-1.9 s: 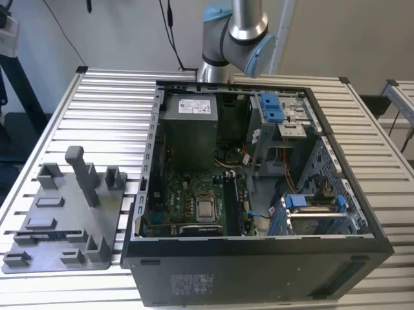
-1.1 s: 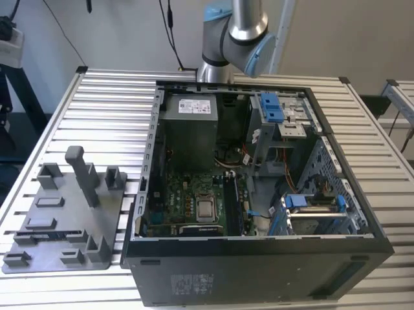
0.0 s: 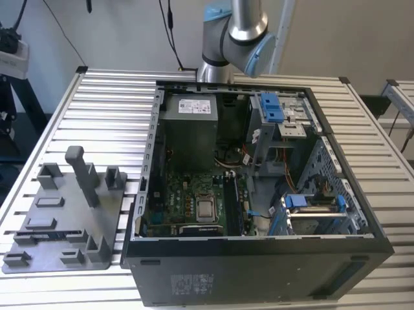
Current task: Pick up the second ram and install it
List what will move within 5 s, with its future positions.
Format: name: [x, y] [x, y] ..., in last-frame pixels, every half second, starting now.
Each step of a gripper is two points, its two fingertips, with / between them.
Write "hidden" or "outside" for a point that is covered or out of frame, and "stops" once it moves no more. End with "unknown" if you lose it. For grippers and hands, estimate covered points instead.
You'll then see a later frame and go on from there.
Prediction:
black two-finger gripper: [17, 154]/[0, 179] [20, 158]/[1, 182] [22, 161]/[4, 185] [24, 163]/[6, 188] [26, 166]/[9, 191] [28, 169]/[11, 193] [29, 172]/[13, 196] [31, 175]/[15, 198] [32, 177]/[17, 201] [34, 180]/[20, 203] [37, 184]/[23, 207]

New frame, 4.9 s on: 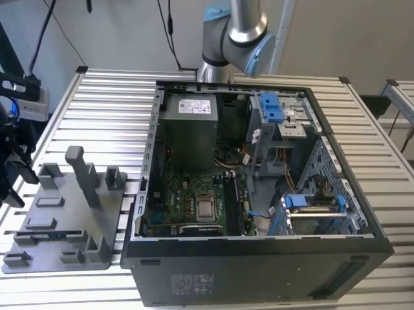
black two-finger gripper: [37, 183]/[23, 206] [39, 186]/[26, 210] [41, 190]/[28, 214] [43, 194]/[30, 218] [44, 200]/[32, 223] [45, 204]/[35, 227] [47, 208]/[37, 230] [49, 211]/[39, 233] [51, 214]/[41, 236] [52, 217]/[43, 239] [53, 219]/[44, 241]

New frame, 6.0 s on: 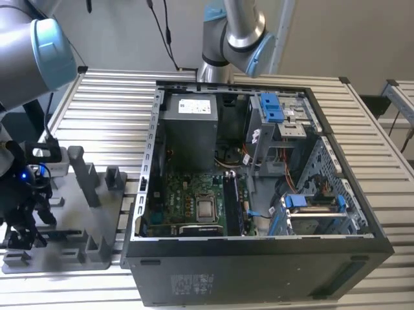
black two-finger gripper: [54, 223]/[45, 245] [54, 223]/[45, 245] [55, 224]/[46, 245] [55, 225]/[46, 246] [55, 225]/[47, 246] [55, 226]/[47, 245] [54, 227]/[47, 243] [54, 229]/[48, 241] [53, 230]/[49, 239] [52, 231]/[50, 237] [52, 232]/[50, 235]

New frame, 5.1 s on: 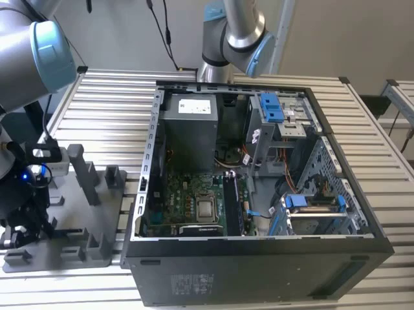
RAM stick: [50, 234] [50, 233] [49, 232] [48, 230] [47, 228] [47, 226] [46, 225] [45, 223] [45, 221] [44, 220] [43, 218]
black two-finger gripper: [52, 232]/[50, 235] [51, 232]/[50, 234] [50, 231]/[49, 233] [49, 228]/[48, 231] [48, 226]/[47, 229] [47, 224]/[46, 227] [46, 223]/[45, 225] [45, 221]/[44, 224] [44, 220]/[43, 222] [43, 218]/[42, 221] [42, 217]/[41, 219]

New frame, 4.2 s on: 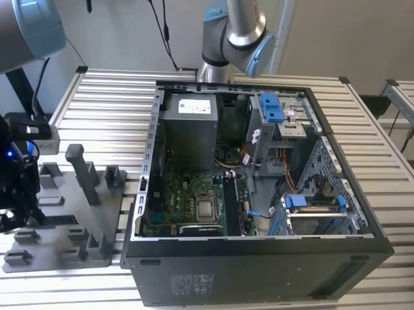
RAM stick: [45, 221] [44, 219] [43, 218] [42, 216] [41, 215] [41, 213] [40, 212] [38, 209] [37, 207] [36, 205] [34, 202]
black two-finger gripper: [44, 219]/[43, 222] [43, 217]/[42, 220] [42, 216]/[41, 219] [41, 214]/[40, 217] [40, 213]/[39, 216] [39, 211]/[38, 214] [38, 210]/[36, 212] [36, 207]/[35, 210] [34, 205]/[33, 208] [33, 203]/[31, 205] [30, 200]/[29, 202]

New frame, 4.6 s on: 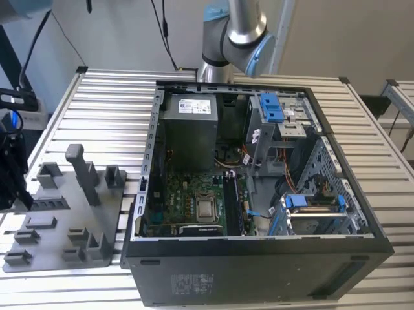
RAM stick: [36, 204] [34, 201] [32, 198] [30, 196] [29, 193] [28, 190] [26, 187] [25, 184] [23, 182] [21, 179] [19, 176]
black two-finger gripper: [32, 202]/[31, 205] [30, 199]/[29, 202] [28, 196]/[26, 199] [25, 193]/[24, 196] [23, 190]/[22, 193] [21, 187]/[20, 190] [19, 184]/[18, 187] [17, 182]/[16, 184] [14, 179]/[13, 182] [11, 176]/[10, 179] [9, 173]/[8, 176]

